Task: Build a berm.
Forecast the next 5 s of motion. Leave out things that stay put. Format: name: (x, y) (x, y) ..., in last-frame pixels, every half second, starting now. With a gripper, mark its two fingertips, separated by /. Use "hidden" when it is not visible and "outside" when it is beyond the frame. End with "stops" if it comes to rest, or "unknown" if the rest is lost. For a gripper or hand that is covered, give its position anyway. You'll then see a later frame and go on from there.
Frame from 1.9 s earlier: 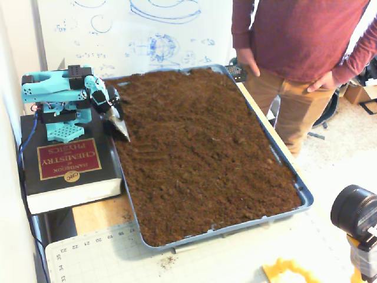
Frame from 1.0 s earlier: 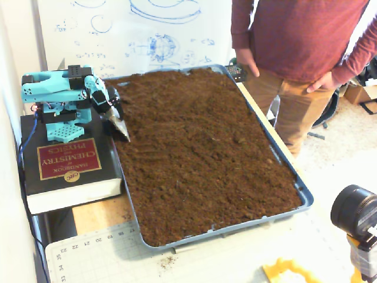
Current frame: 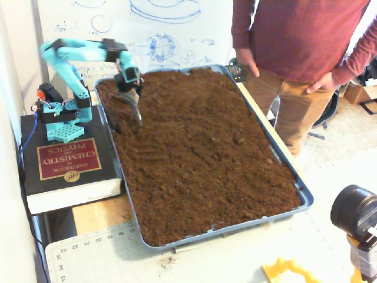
gripper with scoop blade: (140, 125)/(141, 124) (138, 133)/(140, 132) (145, 136)/(148, 134) (173, 124)/(174, 123) (145, 118)/(148, 117) (135, 140)/(137, 139) (145, 147)/(147, 146) (163, 139)/(165, 138) (157, 120)/(159, 119) (130, 126)/(133, 125) (131, 129)/(134, 127)

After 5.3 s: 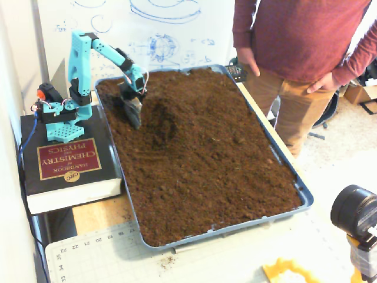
gripper with scoop blade: (137, 129)/(139, 127) (156, 119)/(158, 118) (157, 117)/(159, 115) (142, 129)/(144, 128) (144, 147)/(147, 146) (150, 162)/(152, 161) (162, 160)/(165, 159) (175, 142)/(177, 141) (160, 124)/(163, 123) (147, 135)/(149, 134) (144, 142)/(146, 141)

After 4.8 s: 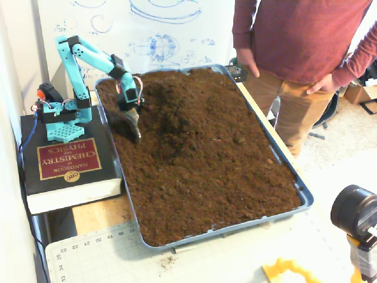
gripper with scoop blade: (138, 141)/(141, 140) (151, 143)/(154, 142) (164, 129)/(166, 128) (176, 111)/(178, 110) (130, 117)/(132, 116) (130, 126)/(131, 125) (128, 130)/(129, 129) (134, 129)/(135, 128) (153, 122)/(155, 121) (163, 110)/(165, 109) (149, 106)/(151, 105)

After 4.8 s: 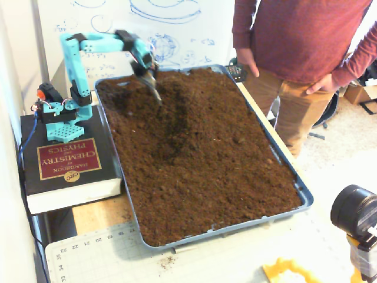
gripper with scoop blade: (160, 104)/(162, 103) (132, 109)/(134, 108) (131, 119)/(134, 118) (137, 119)/(139, 118) (156, 105)/(158, 104) (155, 112)/(157, 110) (148, 123)/(150, 122) (141, 134)/(144, 133) (148, 132)/(151, 131) (155, 130)/(158, 129) (161, 128)/(163, 127)

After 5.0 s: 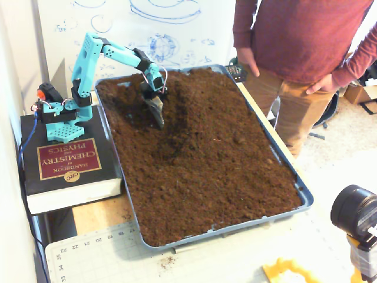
gripper with scoop blade: (161, 128)/(163, 127) (168, 120)/(171, 119) (162, 108)/(164, 107) (158, 131)/(160, 130) (154, 154)/(156, 152) (149, 164)/(152, 163) (150, 166)/(152, 164) (170, 157)/(173, 156) (184, 140)/(186, 139) (175, 134)/(177, 133) (158, 141)/(160, 140)

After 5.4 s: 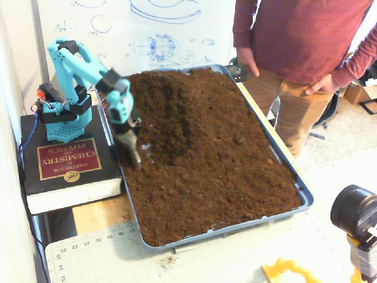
gripper with scoop blade: (138, 169)/(141, 168) (139, 170)/(141, 169) (150, 164)/(152, 163) (160, 158)/(162, 157) (162, 159)/(165, 158) (170, 155)/(172, 154) (180, 149)/(182, 148) (176, 149)/(178, 148) (170, 145)/(173, 144) (177, 142)/(179, 141) (181, 139)/(183, 138)

